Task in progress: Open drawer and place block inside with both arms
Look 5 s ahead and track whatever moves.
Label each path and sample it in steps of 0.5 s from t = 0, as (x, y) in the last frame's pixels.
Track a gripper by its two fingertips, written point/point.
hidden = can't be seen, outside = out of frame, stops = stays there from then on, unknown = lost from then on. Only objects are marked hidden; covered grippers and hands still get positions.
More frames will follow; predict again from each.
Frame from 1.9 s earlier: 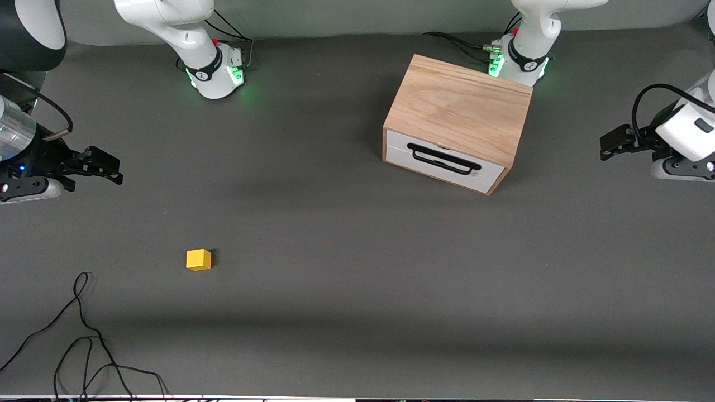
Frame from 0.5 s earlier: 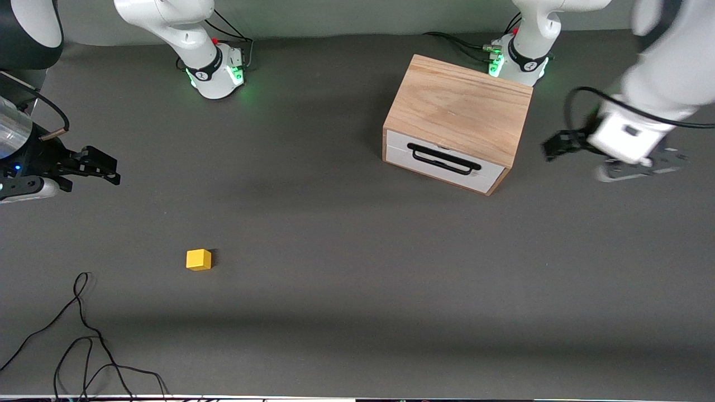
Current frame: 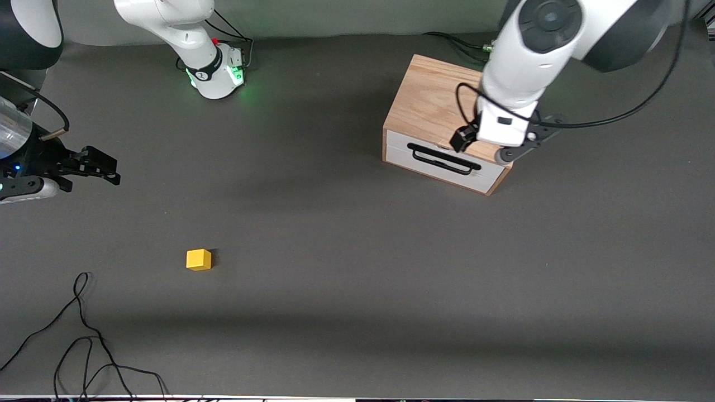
white-fronted wooden drawer: (451, 136) (451, 136) (451, 136) (451, 136) (451, 136) (451, 136) (451, 136) (450, 141) (448, 148) (443, 161) (440, 169)
robot's left gripper: (463, 147)/(497, 125) (424, 151)/(447, 120) (420, 172)/(438, 142) (429, 184)/(445, 156) (429, 187)/(444, 159) (428, 190)/(442, 162) (427, 192)/(442, 164) (424, 199)/(439, 171) (419, 210)/(435, 183) (415, 228)/(430, 200) (413, 237)/(428, 209)

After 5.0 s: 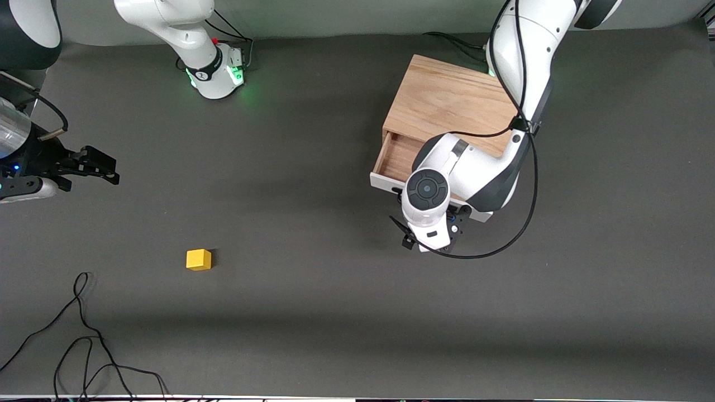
white-fronted wooden drawer: (440, 170) (437, 180) stops
robot's left gripper: (413, 238)/(428, 209) (408, 248)/(424, 220) (406, 252)/(422, 224) (407, 269)/(424, 240) (476, 269)/(500, 239) (555, 229)/(592, 207) (597, 196)/(643, 185) (604, 166)/(653, 163) (605, 167)/(653, 166) (605, 169)/(653, 168) (610, 168)/(659, 169)
robot's right gripper: (72, 186)/(116, 181) (72, 186)/(116, 180) (72, 186)/(116, 180) (72, 186)/(116, 180) (72, 186)/(116, 180) (71, 186)/(115, 180) (82, 195)/(124, 189) (103, 214)/(142, 209) (138, 238)/(173, 233) (164, 254)/(195, 250) (177, 260)/(206, 256)

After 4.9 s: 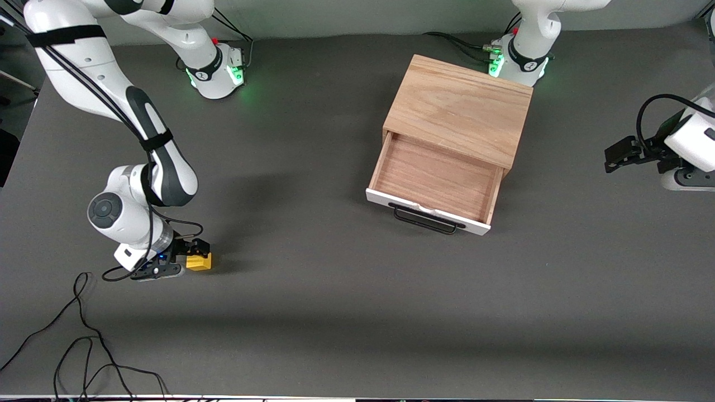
yellow block: (199, 260) (199, 260) (199, 260) (197, 262) (192, 264) (200, 256) (227, 236) (267, 205) (321, 189) (355, 186) hidden
robot's right gripper: (174, 259)/(204, 255) (180, 260)/(209, 256) (181, 261)/(209, 256) (185, 262)/(207, 259) (183, 265)/(201, 263) (186, 259)/(206, 258) (216, 232)/(239, 233) (259, 201)/(282, 203) (311, 184)/(334, 188) (360, 184)/(381, 188) (380, 186)/(400, 190)

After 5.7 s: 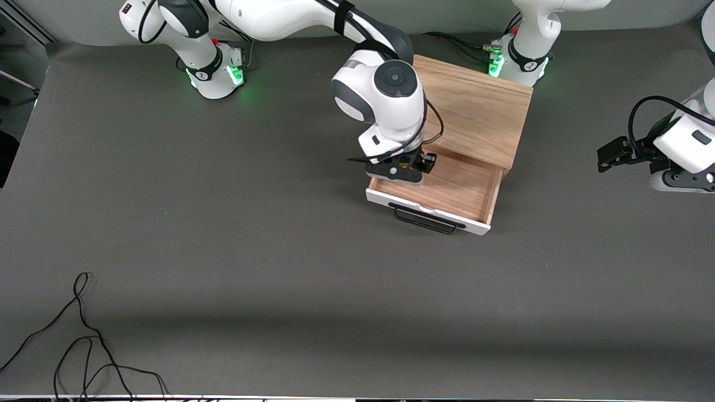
robot's right gripper: (397, 171)/(416, 175) (397, 175)/(416, 179) (399, 175)/(418, 179) (395, 172)/(427, 178) (390, 166)/(424, 173) (340, 186)/(378, 195) (250, 220)/(291, 229) (161, 235)/(200, 242) (84, 198)/(123, 203) (55, 182)/(94, 184) (69, 183)/(112, 182)

